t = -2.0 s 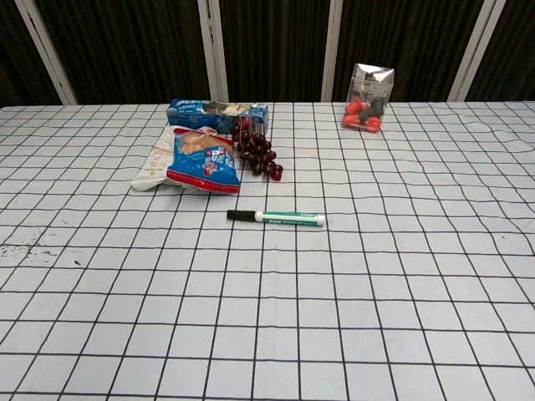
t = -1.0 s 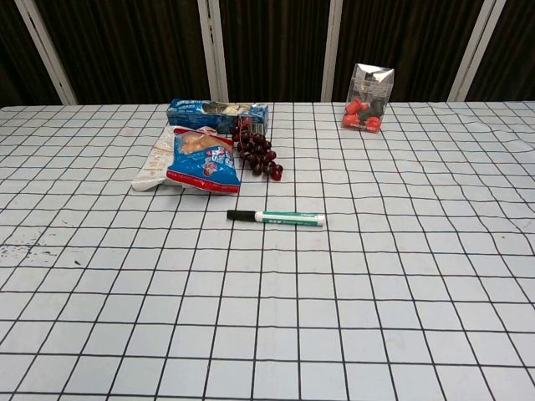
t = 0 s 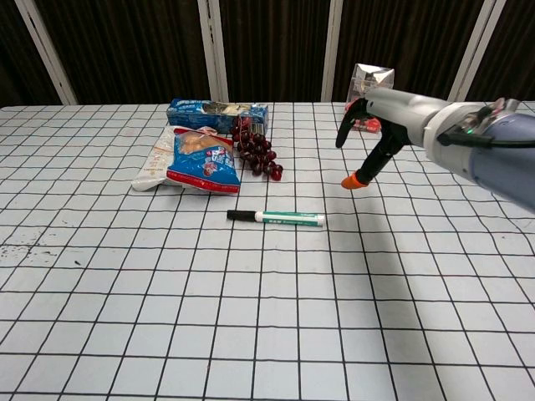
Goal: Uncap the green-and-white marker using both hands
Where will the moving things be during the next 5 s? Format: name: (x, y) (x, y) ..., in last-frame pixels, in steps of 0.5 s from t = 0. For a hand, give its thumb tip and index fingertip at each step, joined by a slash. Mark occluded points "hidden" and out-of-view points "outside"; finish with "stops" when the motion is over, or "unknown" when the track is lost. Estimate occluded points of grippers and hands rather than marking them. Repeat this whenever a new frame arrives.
green-and-white marker: (287, 218) (287, 218) (287, 218) (287, 218) (287, 218) (288, 217) (287, 217) (289, 217) (289, 213) (305, 185) (303, 136)
black marker cap: (241, 216) (241, 216) (241, 216) (241, 216) (241, 216) (242, 215) (242, 211) (245, 211) (242, 208) (249, 175) (236, 132)
right robot hand: (343, 184)/(339, 146) (318, 211)/(318, 181) (303, 221)/(303, 194) (307, 228)/(309, 206) (302, 224)/(306, 206) (301, 223)/(304, 209) (299, 226)/(305, 213) (302, 226)/(307, 213) (303, 221)/(308, 208) (321, 195)/(325, 180) (326, 148)/(330, 128)

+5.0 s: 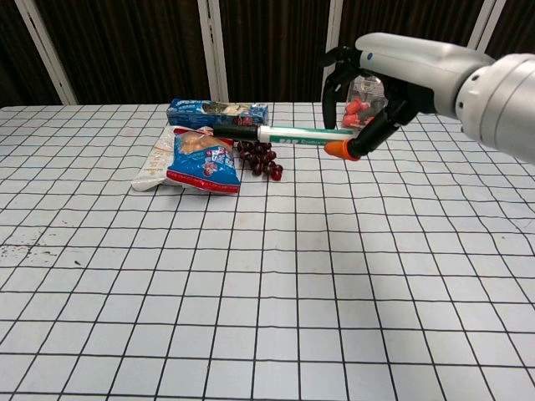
green-and-white marker: (303, 136) (204, 121) (171, 115) (167, 113) (165, 116) (169, 119) (170, 121) (170, 122) (171, 121) (178, 117) (226, 136)
black marker cap: (236, 132) (124, 117) (92, 111) (90, 110) (86, 113) (93, 116) (94, 119) (96, 121) (98, 121) (91, 122) (44, 135)
right robot hand: (326, 148)/(330, 128) (228, 132)/(234, 112) (195, 125)/(204, 106) (191, 124)/(200, 104) (189, 126)/(198, 107) (193, 130)/(202, 110) (194, 130)/(203, 112) (194, 131)/(204, 112) (195, 131)/(205, 111) (206, 127)/(215, 108) (253, 145)/(260, 128)
left robot hand: outside outside (6, 115)/(20, 64) (32, 124)/(57, 79) (54, 120)/(72, 88) (74, 130)/(92, 99) (82, 131)/(96, 106) (85, 133)/(95, 111) (88, 132)/(95, 112) (80, 131)/(87, 112) (32, 145)/(40, 124)

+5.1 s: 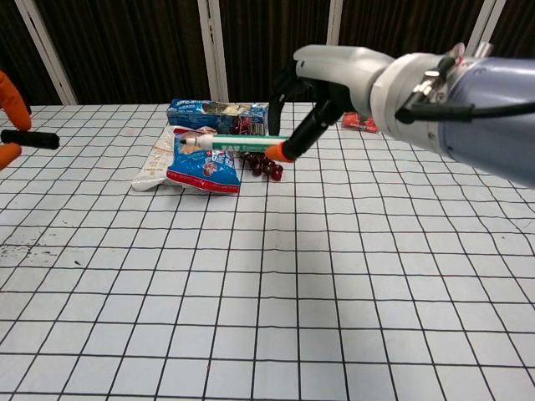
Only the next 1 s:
green-and-white marker: (241, 143) (304, 190) (318, 231)
black marker cap: (30, 140) (18, 195) (94, 232)
right robot hand: (267, 152)/(273, 135) (328, 200)/(333, 185) (348, 226)/(338, 176)
left robot hand: (18, 150)/(26, 128) (5, 203)/(15, 185) (17, 202)/(29, 113)

